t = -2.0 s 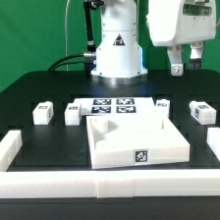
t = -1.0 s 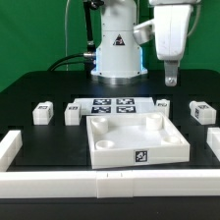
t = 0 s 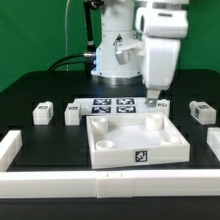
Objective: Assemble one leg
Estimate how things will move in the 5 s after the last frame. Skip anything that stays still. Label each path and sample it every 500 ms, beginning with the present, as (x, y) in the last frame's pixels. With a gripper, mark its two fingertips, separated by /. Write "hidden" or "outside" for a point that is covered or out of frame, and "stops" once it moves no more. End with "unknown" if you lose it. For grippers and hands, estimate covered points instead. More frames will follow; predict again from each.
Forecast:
white square tabletop: (135, 139) (135, 139) (134, 140) (133, 141) (133, 142) (148, 144) (171, 150) stops
gripper: (146, 107)/(142, 96) (138, 127)/(134, 114) (138, 126)/(135, 116) (137, 121)/(136, 120) (137, 121)/(136, 120) (155, 124)/(154, 123) (172, 128)/(171, 127) (173, 132)/(169, 124) (175, 135)/(168, 122) (173, 122)/(169, 111) (176, 110)/(175, 101)

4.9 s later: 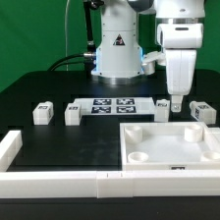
white table leg with tags: (203, 112) (203, 112) (203, 112) (203, 112) (203, 112) (203, 112) (203, 112) (203, 112) (203, 112) (201, 110) (202, 94)
gripper: (177, 109)/(174, 100) (171, 110)/(182, 101) (182, 108)/(209, 103) (193, 105)/outside (185, 106)/(214, 104) (180, 104)/(208, 102) (186, 105)/(214, 103) (187, 111)/(215, 109) (195, 111)/(207, 110) (194, 109)/(206, 109) (193, 84)/(206, 84)

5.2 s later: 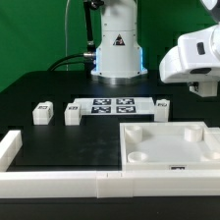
white square tabletop: (172, 151) (172, 151) (172, 151) (172, 151) (172, 151) (172, 151) (172, 151) (171, 150) (169, 150) (167, 149) (165, 149)
white table leg with tags: (203, 86) (210, 88) (211, 84) (211, 91) (215, 103) (218, 108) (218, 116) (218, 126) (214, 132) (210, 135) (205, 135)
gripper: (195, 85)/(208, 84) (199, 89)/(213, 87) (200, 85)/(215, 83) (200, 93)/(215, 91) (205, 109)/outside (209, 111)/outside (210, 124)/outside (210, 127)/outside (203, 138)/outside (196, 139)/(213, 137) (186, 141)/outside

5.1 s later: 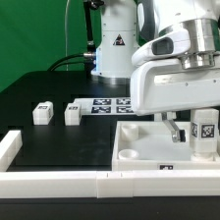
white square tabletop: (164, 149) (164, 149) (164, 149) (164, 149) (164, 149) (165, 149) (168, 151) (172, 152) stops
white table leg with tags: (204, 135) (204, 134) (204, 134) (204, 134) (204, 134) (205, 135) (210, 136) (213, 138) stops
gripper: (184, 141)/outside (183, 138)/outside (187, 126)/outside (182, 127)/outside (191, 128)/(214, 123) (194, 127)/(212, 124) (201, 127)/outside (213, 126)/outside (209, 125)/outside (200, 130)/outside (200, 136)/outside

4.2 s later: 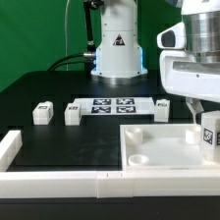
gripper: (204, 125)/outside (200, 133)/outside (200, 137)/outside (207, 135)/outside (206, 134)/outside (209, 133)/outside (216, 133)/outside (201, 133)/outside (200, 138)/outside (205, 140)/outside (209, 139)/outside

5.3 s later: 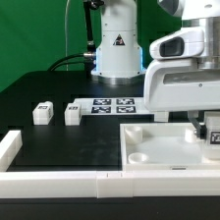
white table leg with tags: (217, 139) (216, 141) (215, 142) (215, 142) (215, 142) (214, 142) (213, 142) (213, 142) (214, 142) stops
gripper: (206, 138)/outside (205, 137)/outside (207, 137)/(218, 143) (197, 137)/outside (193, 142)/outside (192, 145)/outside (203, 143)/outside (206, 141)/outside (209, 140)/outside (201, 137)/outside (194, 138)/outside

